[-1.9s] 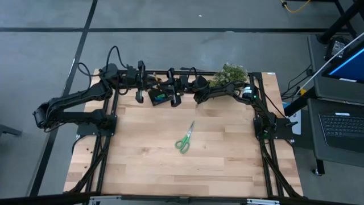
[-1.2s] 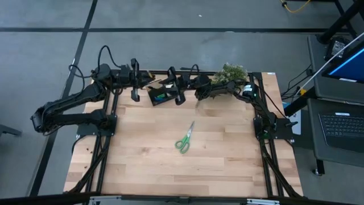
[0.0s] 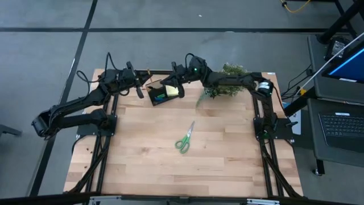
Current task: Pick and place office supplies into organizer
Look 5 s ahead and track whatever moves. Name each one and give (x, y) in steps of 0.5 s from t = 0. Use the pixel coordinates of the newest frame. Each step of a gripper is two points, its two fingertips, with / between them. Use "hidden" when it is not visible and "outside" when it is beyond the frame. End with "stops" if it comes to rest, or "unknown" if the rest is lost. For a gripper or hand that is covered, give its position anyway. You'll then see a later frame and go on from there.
yellow pencil: (151, 78) (155, 78) (160, 79) (163, 81) (162, 86) stops
robot's left gripper: (152, 73)/(152, 74) (159, 73)/(159, 73) (163, 77)/(163, 77) (164, 80)/(165, 81) (163, 77)/(164, 79) (164, 102)/(164, 102) (165, 116)/(165, 116) stops
robot's right gripper: (160, 83)/(160, 83) (165, 81)/(165, 81) (169, 83)/(169, 83) (181, 84)/(181, 84) (187, 100)/(187, 100) (187, 131)/(187, 131) (188, 145)/(185, 141) (187, 145)/(183, 140) (190, 151)/(186, 147) stops

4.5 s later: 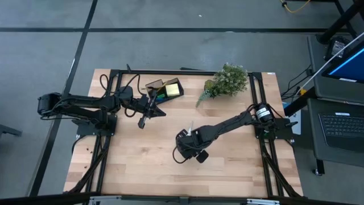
green-handled scissors: (185, 139) (185, 139) (186, 139) (186, 138) (183, 136) (178, 132) (174, 122) (177, 114) stops
robot's left gripper: (166, 115)/(166, 115) (166, 115)/(166, 115) (166, 115)/(166, 115) (166, 115)/(166, 115) (165, 114)/(165, 114) (153, 103)/(153, 104) (151, 103)/(151, 103) (151, 100)/(151, 100) (158, 102)/(158, 104) (164, 100)/(164, 106) (174, 101)/(174, 108)
robot's right gripper: (190, 152)/(185, 147) (191, 154)/(187, 149) (192, 153)/(189, 149) (190, 150)/(190, 149) (186, 146)/(185, 145) (175, 141)/(174, 140) (168, 132)/(167, 131) (173, 122)/(173, 121) (177, 121)/(177, 120) stops

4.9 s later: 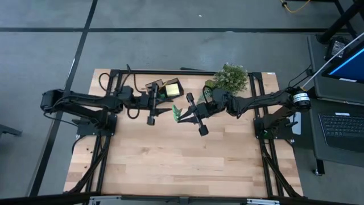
green-handled scissors: (177, 113) (177, 113) (177, 113) (170, 100) (163, 83) (162, 76) (161, 76) (159, 78) (157, 79) (158, 81) (159, 83)
robot's left gripper: (173, 102)/(172, 108) (176, 100)/(176, 107) (176, 105)/(176, 106) (170, 98)/(170, 99) (161, 75)/(162, 76) (157, 68)/(157, 69) (157, 69)/(158, 69) (153, 71)/(153, 71) (150, 73)/(151, 73) (150, 74)/(154, 75) (152, 74)/(156, 77)
robot's right gripper: (177, 122)/(177, 121) (178, 122)/(177, 121) (178, 124)/(177, 121) (180, 122)/(177, 113) (180, 104)/(180, 103) stops

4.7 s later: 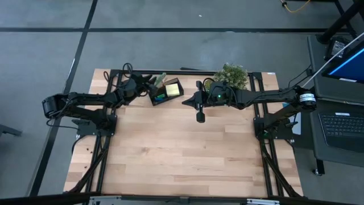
robot's left gripper: (152, 75)/(156, 77) (152, 73)/(156, 76) (153, 84)/(153, 85) (146, 92)/(146, 92) (145, 99)/(145, 99) stops
robot's right gripper: (182, 103)/(182, 103) (183, 104)/(183, 104) (197, 95)/(197, 95) (211, 102)/(211, 102) (216, 111)/(216, 111) (221, 111)/(221, 111) (220, 115)/(220, 115) (220, 116)/(220, 116) (230, 120)/(230, 119) (231, 125)/(230, 125) (230, 126)/(230, 125)

